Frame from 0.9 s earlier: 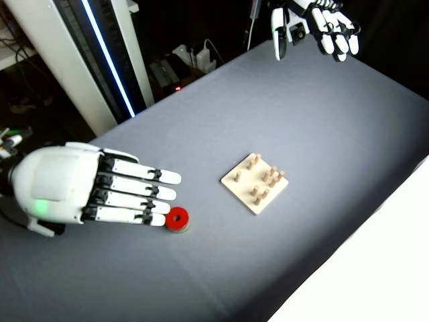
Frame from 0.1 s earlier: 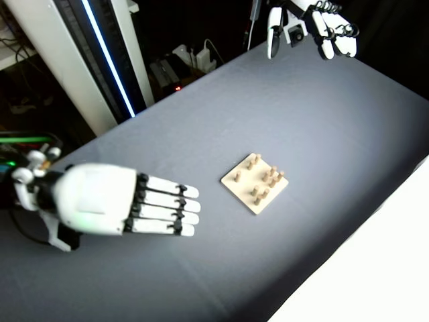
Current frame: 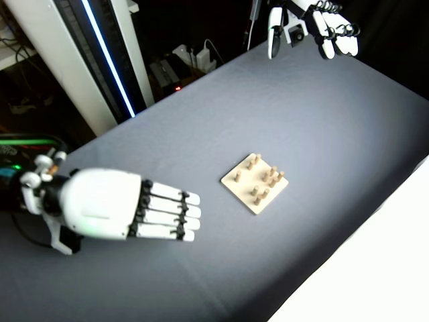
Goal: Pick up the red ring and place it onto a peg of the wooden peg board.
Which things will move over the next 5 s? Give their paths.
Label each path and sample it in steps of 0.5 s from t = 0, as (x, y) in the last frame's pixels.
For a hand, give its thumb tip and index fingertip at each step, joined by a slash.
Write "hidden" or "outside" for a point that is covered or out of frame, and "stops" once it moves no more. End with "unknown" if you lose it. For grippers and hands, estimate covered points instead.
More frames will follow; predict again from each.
left robot hand: (158, 196)/(199, 200) (160, 205)/(197, 207) (163, 213)/(196, 214) (165, 216)/(188, 215) (165, 216)/(186, 215) (181, 196)/(201, 193) (197, 176)/(217, 171) (220, 170)/(239, 165) (226, 170)/(245, 165) (230, 172)/(249, 167) (233, 170)/(254, 164)

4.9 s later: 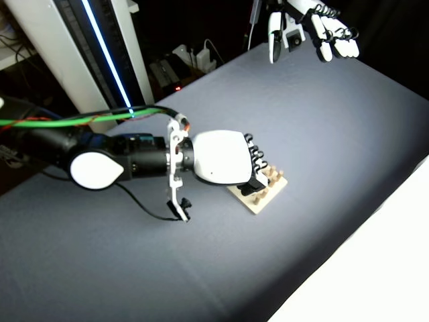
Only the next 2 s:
left robot hand: (232, 174)/(251, 170) (238, 154)/(265, 143) (217, 131)/(254, 116) (157, 101)/(203, 89) (121, 84)/(172, 72)
right robot hand: (272, 62)/(328, 61) (272, 62)/(328, 59) (273, 52)/(327, 49) (277, 27)/(323, 25) (279, 13)/(320, 11)

